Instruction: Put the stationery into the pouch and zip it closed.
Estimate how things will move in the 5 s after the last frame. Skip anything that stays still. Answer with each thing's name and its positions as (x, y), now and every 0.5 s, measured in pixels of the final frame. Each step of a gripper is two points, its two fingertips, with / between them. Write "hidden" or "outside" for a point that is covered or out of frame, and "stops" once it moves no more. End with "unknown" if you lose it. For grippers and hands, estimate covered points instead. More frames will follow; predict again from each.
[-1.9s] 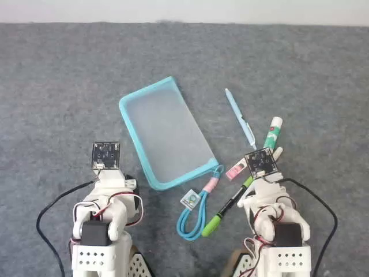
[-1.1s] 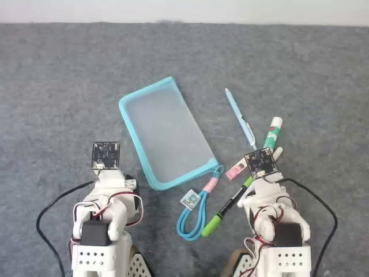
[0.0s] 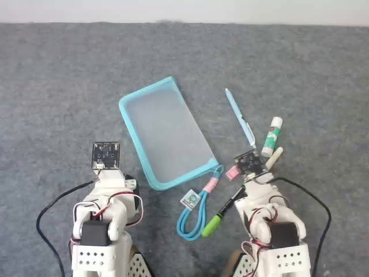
translucent blue zipper pouch: (167, 134) (167, 134) (167, 134) (167, 134) (167, 134) (167, 134) (164, 132) (160, 129) stops
left gripper: (112, 172)/(120, 172) (112, 172)/(120, 172) (112, 172)/(120, 172) (112, 172)/(120, 172) (112, 172)/(120, 172) (112, 172)/(120, 172) (112, 172)/(120, 172) (112, 172)/(120, 172) (125, 173)/(133, 174) (111, 167)/(121, 167) (69, 164)/(76, 161)
right gripper: (246, 185)/(253, 182) (241, 172)/(252, 168) (224, 168)/(239, 164) (204, 175)/(221, 172) (206, 176)/(219, 174) (208, 178)/(217, 176) (215, 174)/(222, 172) (222, 167)/(229, 165) (221, 158)/(231, 155) (221, 155)/(236, 151) (216, 160)/(225, 157)

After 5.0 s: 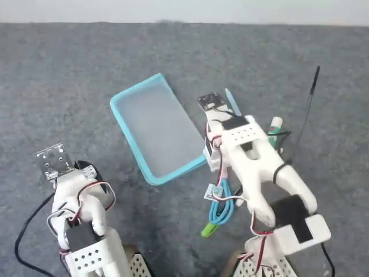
translucent blue zipper pouch: (160, 129) (160, 128) (160, 127) (161, 126) (168, 122) (145, 105) (126, 117) (148, 133) (151, 129) (150, 126) (149, 126)
left gripper: (69, 164)/(76, 161) (78, 163)/(86, 161) (87, 162)/(95, 162) (99, 156)/(109, 157) (119, 129)/(143, 130) (163, 146)/(178, 163) (137, 130)/(160, 139) (83, 134)/(108, 132) (119, 142)/(151, 153) (136, 144)/(170, 163) (141, 143)/(172, 165)
right gripper: (216, 160)/(225, 157) (218, 156)/(227, 152) (221, 151)/(228, 147) (223, 144)/(230, 140) (224, 128)/(231, 124) (187, 113)/(193, 108) (174, 159)/(180, 154) (181, 181)/(186, 175) (185, 164)/(190, 159) (183, 155)/(189, 150) (180, 154)/(186, 149)

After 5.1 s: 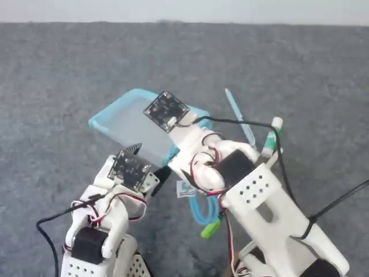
translucent blue zipper pouch: (149, 126) (143, 119) (138, 112) (140, 109) (144, 110) (188, 120) (198, 124) (196, 129) (187, 128) (174, 124) (161, 120)
light blue pen: (241, 119) (241, 119) (241, 119) (241, 119) (241, 119) (243, 119) (245, 120) (248, 122) stops
left gripper: (142, 143)/(172, 166) (140, 141)/(162, 153) (140, 140)/(153, 147) (141, 140)/(152, 146) (142, 141)/(155, 147) (142, 139)/(162, 148) (140, 135)/(165, 151) (142, 135)/(153, 148) (137, 135)/(142, 145) (127, 134)/(132, 143) (117, 134)/(122, 141)
right gripper: (179, 155)/(185, 149) (180, 155)/(186, 150) (183, 163)/(188, 158) (188, 167)/(194, 162) (194, 166)/(200, 161) (193, 176)/(200, 171) (186, 190)/(192, 184) (182, 198)/(188, 192) (187, 191)/(193, 185) (197, 175)/(203, 169) (206, 158)/(213, 154)

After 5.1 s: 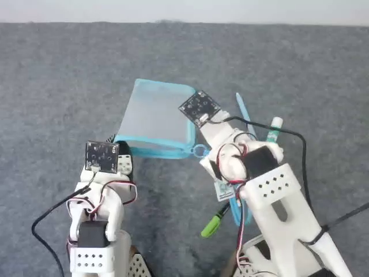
translucent blue zipper pouch: (158, 119) (158, 119) (164, 118) (152, 119) (149, 119) (149, 119) (149, 119) (149, 119) (149, 119) (165, 115) (182, 118)
green and white glue stick: (272, 136) (272, 136) hidden hidden hidden hidden hidden (276, 140) (275, 140) (272, 129) (210, 161)
cream and lilac pen: hidden (259, 177) (259, 177) (259, 177) (260, 179) (262, 183) (264, 186) (266, 188) (267, 187) (267, 188) hidden
left gripper: (115, 134)/(121, 140) (115, 134)/(120, 140) (123, 136)/(129, 142) (109, 135)/(114, 140) (105, 134)/(111, 140) (105, 134)/(111, 140) (105, 134)/(111, 140) (105, 134)/(111, 140) (105, 134)/(111, 140) (131, 137)/(136, 143) (144, 134)/(148, 140)
right gripper: (208, 155)/(214, 151) (206, 164)/(219, 151) (238, 155)/(255, 147) (253, 146)/(274, 142) (254, 144)/(275, 141) (256, 148)/(277, 143) (258, 151)/(278, 146) (269, 146)/(284, 145) (269, 147)/(282, 145) (268, 133)/(280, 131) (210, 168)/(218, 159)

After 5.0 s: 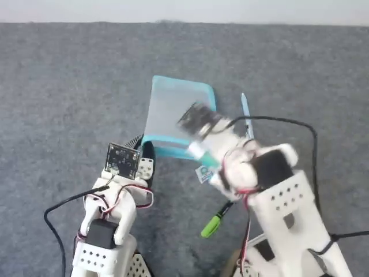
translucent blue zipper pouch: (182, 118) (179, 117) (177, 115) (174, 113) (169, 114) (164, 114) (160, 115) stops
green and white glue stick: (210, 161) hidden hidden hidden hidden hidden (170, 96) stops
cream and lilac pen: hidden hidden hidden (267, 188) (267, 188) (267, 188) (266, 188) (262, 189) (264, 181) (270, 157) (268, 158)
left gripper: (144, 134)/(148, 140) (148, 136)/(153, 142) (152, 137)/(158, 144) (156, 139)/(163, 146) (143, 137)/(149, 143) (130, 134)/(136, 140) (122, 133)/(127, 138) stops
right gripper: (210, 168)/(218, 159) (204, 155)/(213, 147) (198, 141)/(207, 134) (191, 127)/(202, 121) (211, 136)/(223, 131) (230, 146)/(245, 140) (243, 159)/(259, 154) (245, 178)/(262, 174) (259, 175)/(267, 174) (266, 152)/(273, 151) (263, 155)/(271, 153)

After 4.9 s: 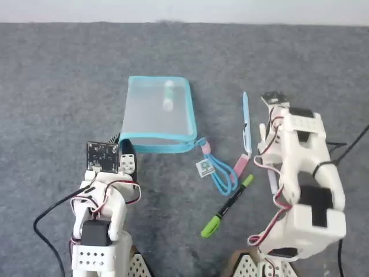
cream and lilac pen: (269, 159) (263, 156) (258, 154) (231, 157) (201, 170) (184, 142) (166, 112) (161, 102) stops
left gripper: (120, 133)/(125, 138) (120, 132)/(125, 137) (119, 131)/(125, 136) (119, 130)/(125, 136) (120, 130)/(125, 136) (123, 131)/(129, 136) (133, 131)/(138, 136) stops
right gripper: (264, 155)/(272, 153) (259, 155)/(267, 152) (254, 155)/(262, 151) (231, 164)/(238, 160) (202, 176)/(208, 169) (184, 147)/(190, 142) (171, 125)/(179, 119) (180, 128)/(196, 118) (228, 136)/(247, 131) (237, 138)/(255, 134) (244, 140)/(254, 137)

